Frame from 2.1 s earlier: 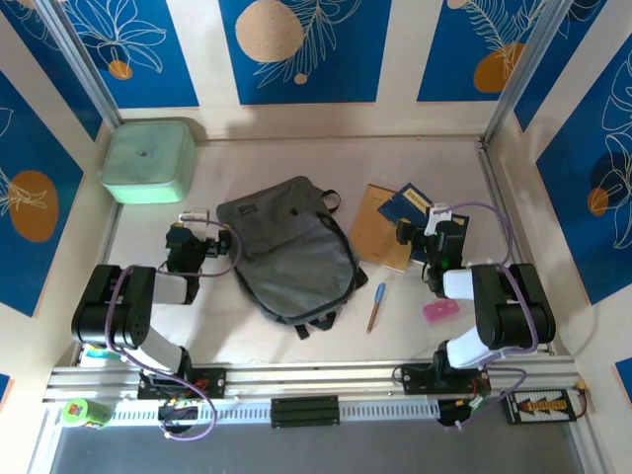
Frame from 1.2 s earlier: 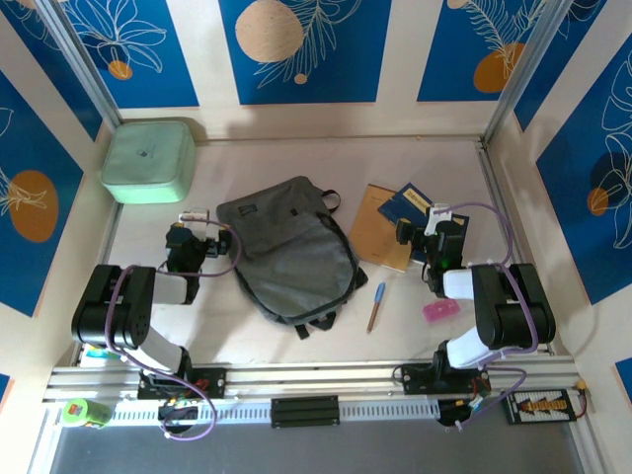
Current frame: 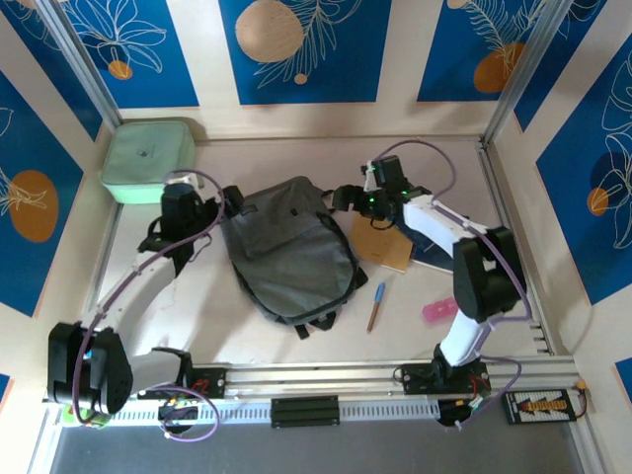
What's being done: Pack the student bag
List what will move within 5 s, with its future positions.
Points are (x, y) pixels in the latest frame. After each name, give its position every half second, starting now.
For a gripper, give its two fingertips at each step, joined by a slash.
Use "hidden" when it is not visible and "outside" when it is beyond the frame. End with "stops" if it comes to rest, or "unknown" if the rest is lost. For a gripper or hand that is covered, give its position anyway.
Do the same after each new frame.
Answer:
gray backpack: (290, 249) (288, 251) (266, 235) (267, 234) (268, 234) (268, 234) (268, 234) (268, 234) (269, 235) (263, 232) (266, 222)
robot's left gripper: (209, 205)/(236, 193) (247, 244)/(271, 230) (252, 203)/(275, 193) (265, 211)/(290, 210) (288, 258)/(303, 255) (305, 256)/(313, 254) (306, 263)/(312, 262) (314, 261)/(314, 261) (309, 264)/(309, 264) (290, 271)/(290, 271) (281, 272)/(281, 272)
robot's right gripper: (337, 201)/(362, 207) (313, 221)/(333, 226) (291, 244)/(308, 252) (330, 223)/(347, 234) (337, 224)/(354, 235) (343, 225)/(361, 237) (345, 225)/(362, 237) (338, 225)/(355, 236) (314, 235)/(330, 245) (316, 233)/(320, 236) (322, 216)/(326, 218)

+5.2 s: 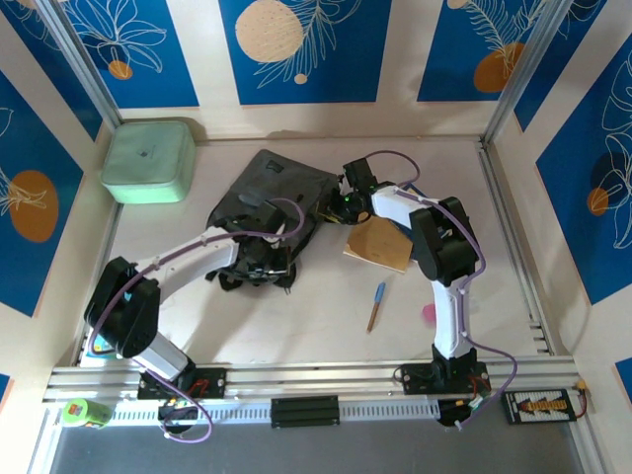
gray backpack: (268, 218) (272, 220) (274, 221) (278, 218) (283, 213) (289, 205) (298, 206) (299, 206) (299, 207) (299, 207) (292, 202)
robot's left gripper: (283, 273)/(283, 273) (294, 269)/(294, 269) (290, 272)/(290, 272) (274, 272)/(275, 272) (266, 276)/(267, 277) (260, 269)/(260, 269) (312, 252)/(313, 252) (315, 259)/(316, 260) (295, 268)/(295, 268) (275, 270)/(276, 270) (258, 260)/(258, 260)
robot's right gripper: (321, 211)/(329, 215) (311, 234)/(328, 246) (303, 248)/(307, 251) (308, 242)/(310, 243) (314, 235)/(316, 237) (319, 220)/(327, 224) (338, 223)/(352, 238) (320, 239)/(335, 255) (324, 249)/(326, 251) (327, 249)/(329, 251) (329, 236)/(331, 237)

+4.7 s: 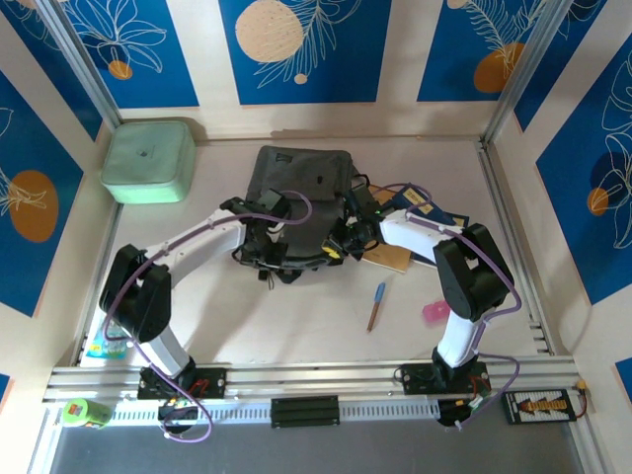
gray backpack: (298, 206) (287, 199) (290, 202) (292, 202) (292, 202) (293, 202) (294, 202) (294, 201) (292, 200) (280, 199) (278, 199)
robot's left gripper: (270, 268)/(271, 268) (267, 257)/(267, 257) (312, 252)/(313, 252) (314, 257)/(315, 257) (312, 260)/(312, 260) (273, 265)/(274, 266) (248, 249)/(248, 249) (236, 227)/(237, 227) (235, 231)/(235, 231) (192, 213)/(220, 213) (216, 216)/(246, 208)
robot's right gripper: (329, 249)/(331, 250) (331, 224)/(334, 226) (335, 225)/(351, 241) (322, 240)/(336, 255) (323, 240)/(329, 249) (329, 241)/(330, 243) (335, 237)/(336, 239) (336, 234)/(337, 235) (333, 232)/(335, 233) (298, 227)/(311, 237) (376, 199)/(397, 210)

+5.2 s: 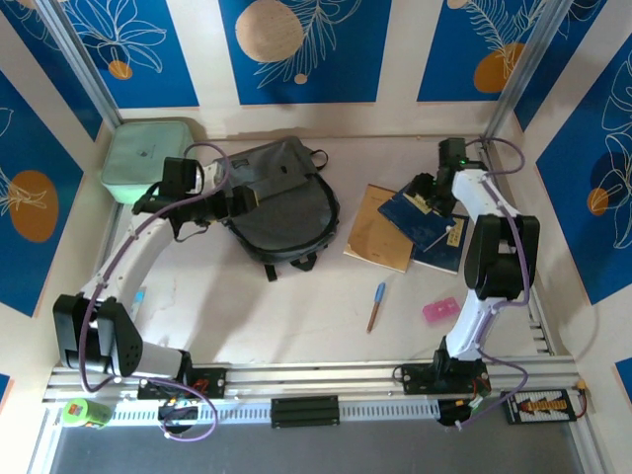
blue notebook with torn cover: (417, 217) (417, 217) (407, 219) (395, 224) (390, 228) (391, 228) (392, 226) (393, 223) (377, 212) (333, 186) (307, 172)
robot's left gripper: (226, 213)/(254, 203) (256, 219)/(282, 209) (304, 214)/(328, 208) (355, 228)/(368, 227) (362, 241)/(373, 240) (365, 245)/(376, 243) (377, 242)/(385, 239) (382, 239)/(385, 238) (369, 223)/(370, 222) (314, 191)/(315, 190) (311, 185)/(311, 184)
robot's right gripper: (412, 197)/(434, 210) (429, 199)/(451, 212) (424, 211)/(438, 219) (412, 228)/(421, 233) (407, 238)/(414, 241) (408, 238)/(413, 241) (410, 239)/(414, 242) (408, 240)/(413, 243) (410, 215)/(423, 231) (360, 191)/(366, 213) (322, 184)/(326, 206)

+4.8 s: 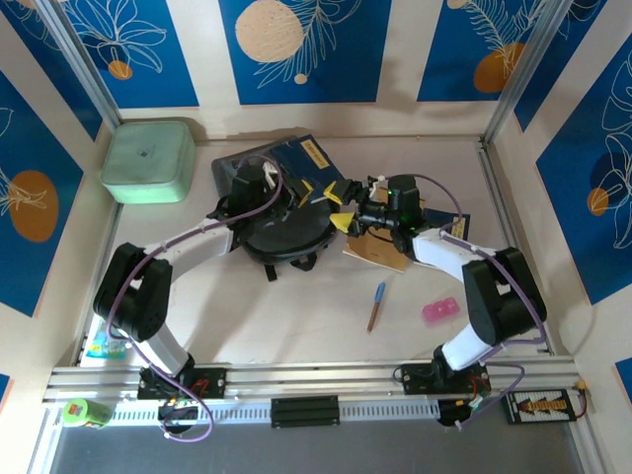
gray backpack: (278, 199) (278, 199) (278, 199) (278, 199) (278, 199) (278, 199) (281, 202) (285, 204) (289, 206) (293, 208) (296, 210)
blue notebook with torn cover: (307, 171) (308, 173) (308, 176) (349, 175) (373, 195) (375, 199) (380, 200) (384, 201) (389, 202) (352, 202) (314, 202)
robot's left gripper: (310, 191)/(310, 190) (311, 183)/(311, 182) (302, 194)/(306, 185) (272, 207)/(299, 208) (280, 239)/(293, 253) (287, 240)/(293, 250) (293, 248)/(296, 254) (299, 246)/(300, 247) (301, 194)/(301, 194) (301, 179)/(301, 179) (307, 178)/(308, 179)
robot's right gripper: (327, 192)/(333, 214) (322, 174)/(322, 190) (322, 182)/(322, 185) (362, 186)/(363, 188) (382, 204)/(383, 206) (384, 207)/(385, 209) (386, 206)/(387, 209) (391, 207)/(392, 209) (396, 213)/(398, 215) (348, 227)/(350, 229) (320, 201)/(322, 203)

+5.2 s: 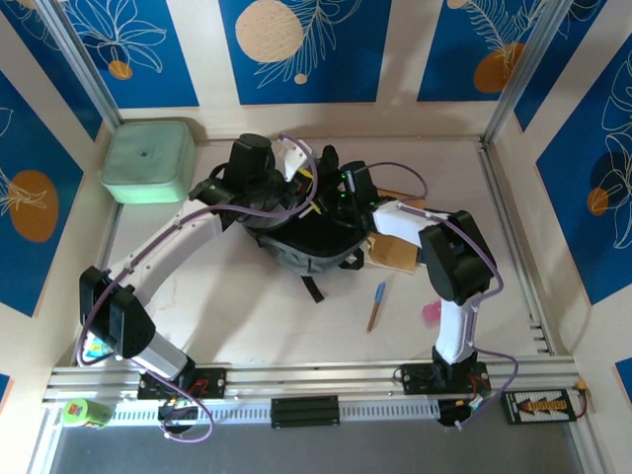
gray backpack: (297, 210) (286, 208) (276, 210) (264, 212) stops
brown notebook: (389, 229) (389, 229) (389, 229) (389, 229) (389, 229) (375, 233) (368, 235) stops
robot's left gripper: (310, 178)/(310, 178) (301, 182)/(301, 183) (264, 188)/(264, 189) (245, 200)/(272, 217) (284, 208)/(311, 213) (326, 217)/(349, 221) (356, 224)/(367, 225) (347, 230)/(358, 231) stops
robot's right gripper: (310, 199)/(311, 201) (281, 192)/(288, 201) (304, 207)/(315, 220) (383, 203)/(399, 216) (385, 211)/(402, 220) (363, 218)/(378, 225) (392, 205)/(406, 214) (392, 223)/(403, 230) (391, 232)/(401, 238) stops

